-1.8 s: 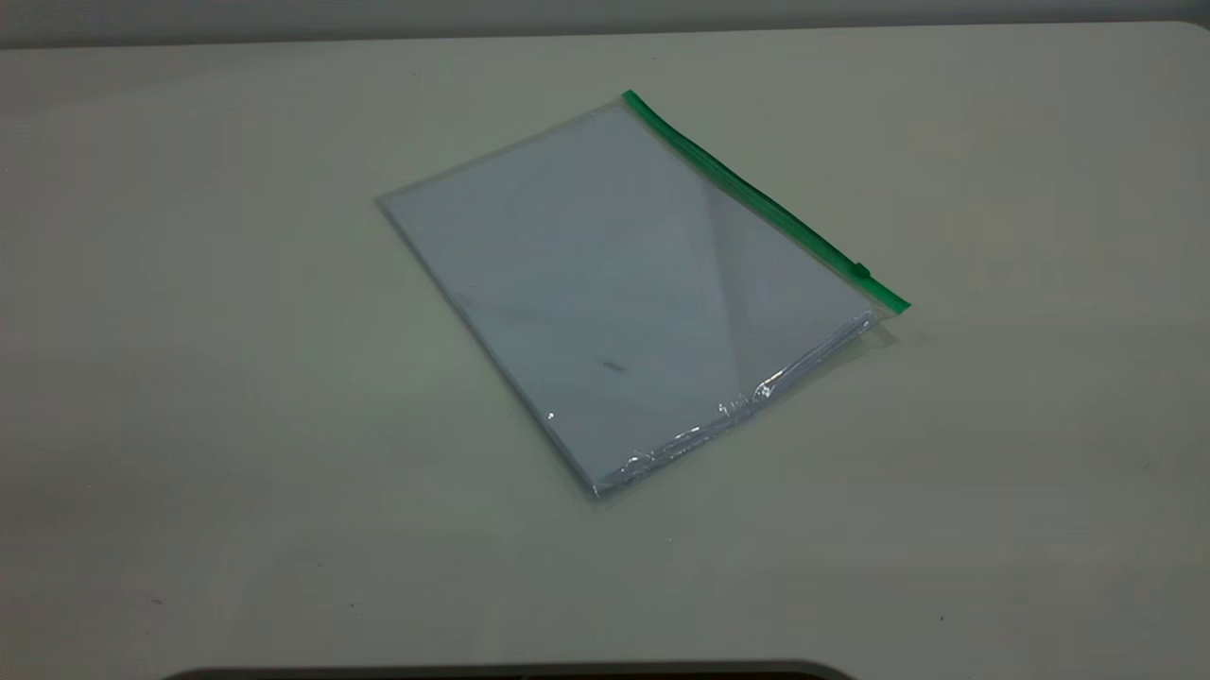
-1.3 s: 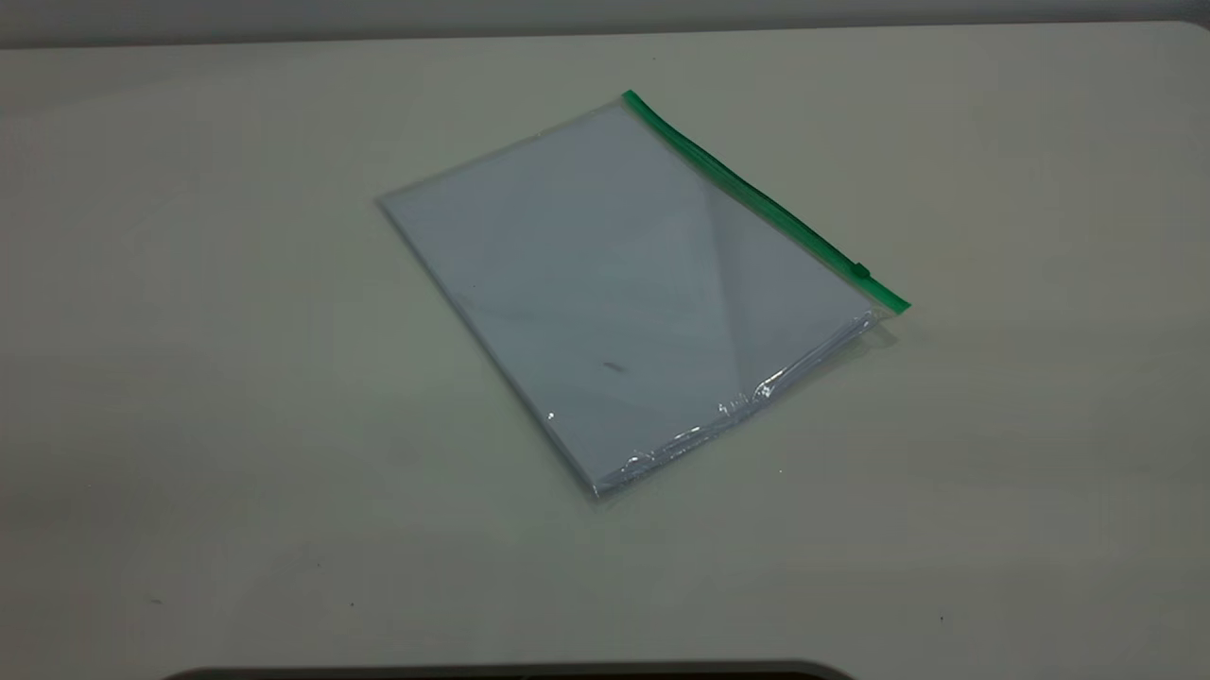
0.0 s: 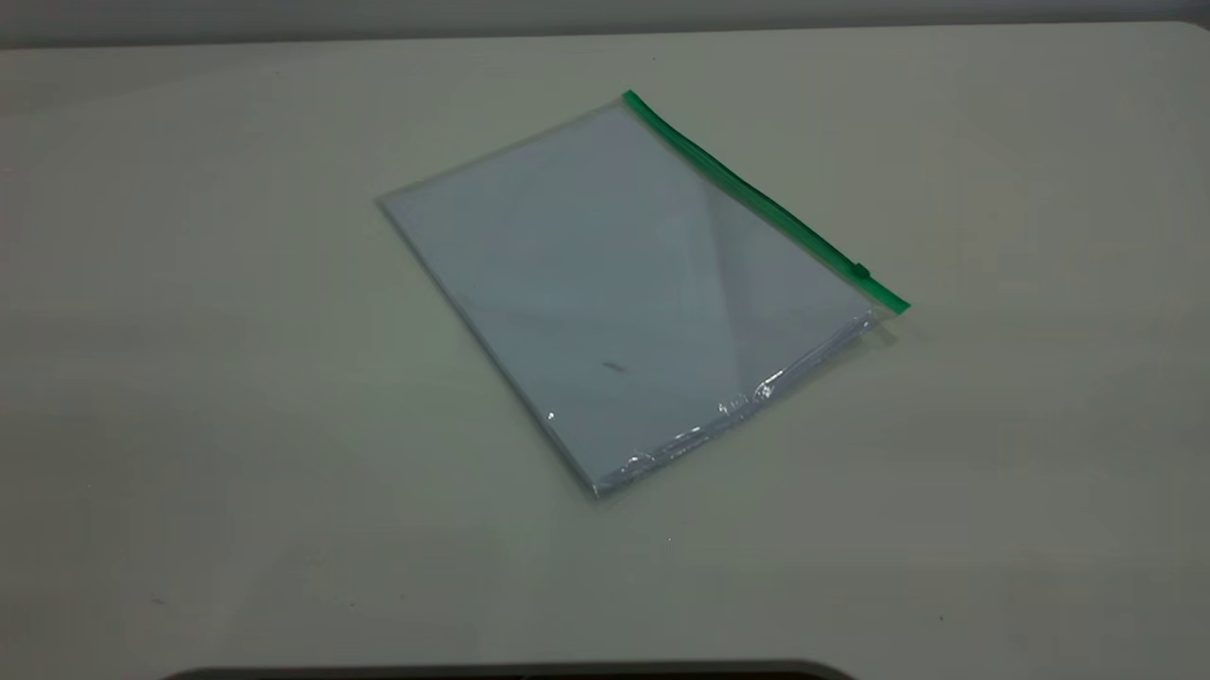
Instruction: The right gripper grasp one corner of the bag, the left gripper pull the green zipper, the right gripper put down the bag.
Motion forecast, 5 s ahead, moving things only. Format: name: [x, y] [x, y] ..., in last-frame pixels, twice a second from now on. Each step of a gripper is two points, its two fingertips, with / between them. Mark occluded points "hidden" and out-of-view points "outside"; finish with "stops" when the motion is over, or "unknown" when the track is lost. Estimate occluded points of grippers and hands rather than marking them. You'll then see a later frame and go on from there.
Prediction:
clear plastic bag with green zip strip: [631, 287] [631, 287] [631, 287] [631, 287] [631, 287] [631, 287] [631, 287] [631, 287] [631, 284] [618, 252] [616, 234]
green zipper slider: [860, 270] [860, 270] [860, 270] [860, 270] [860, 270] hidden hidden [860, 270] [859, 254] [830, 169] [786, 123]
robot's right gripper: outside outside outside [942, 230]/[1009, 238] [852, 278]/[911, 292] [823, 288]/[876, 304] [871, 307]/[921, 331] [836, 308]/[878, 335] [807, 306]/[837, 323] [806, 244]/[809, 245] [790, 122]/[793, 121]

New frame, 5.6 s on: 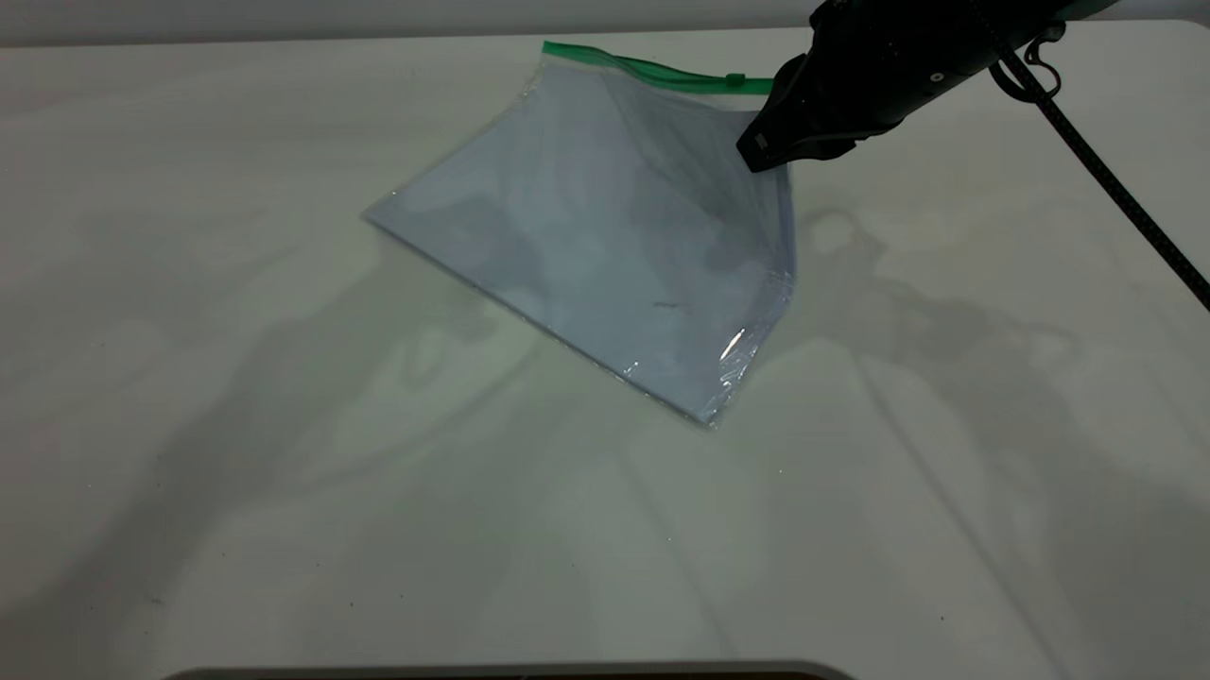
clear plastic bag with green zip strip: [616, 217] [602, 225] [568, 241] [534, 258] [519, 265] [515, 266] [513, 268] [511, 269] [532, 264] [574, 252] [603, 245]
green zipper slider: [735, 79] [723, 81] [691, 86] [659, 90] [648, 93] [645, 93] hidden hidden hidden hidden hidden
robot's left gripper: outside outside outside outside/[611, 43] [642, 14]/[640, 64] [654, 50]/[652, 90] [667, 85]/[664, 123] [665, 97]/[664, 105] [653, 89]/[653, 95] [603, 74]/[604, 79] [502, 87]/[502, 92]
robot's right gripper: [749, 154]/[752, 152] [750, 153]/[753, 151] [737, 156]/[739, 154] [679, 169]/[681, 167] [670, 172]/[673, 169] [666, 172]/[668, 169] [666, 172]/[668, 169] [666, 171]/[668, 169] [677, 142]/[680, 141] [735, 93]/[738, 93] [792, 74]/[795, 74]

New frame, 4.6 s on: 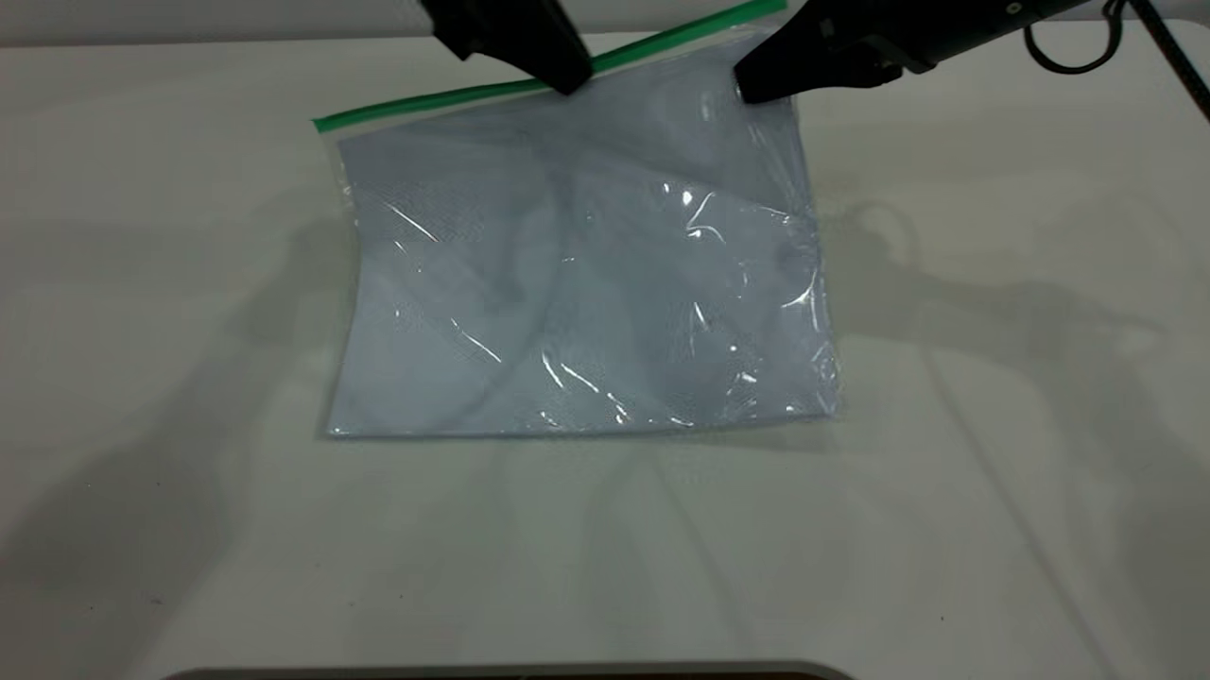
clear plastic bag with green zip strip: [582, 247] [612, 245] [629, 244] [668, 246] [697, 287] [700, 297] stops
green zipper slider: hidden hidden hidden [454, 149] [507, 154] [520, 155] stops
robot's left gripper: [573, 76]/[574, 82] [470, 99]/[471, 103] [374, 137]/[375, 141] [345, 148]/[346, 153] [344, 134]/[356, 157] outside outside outside outside outside outside
robot's right gripper: [755, 85]/[757, 84] [802, 75]/[805, 74] [824, 78]/[826, 78] [824, 78]/[827, 78] [831, 69]/[872, 73] outside outside outside outside outside outside

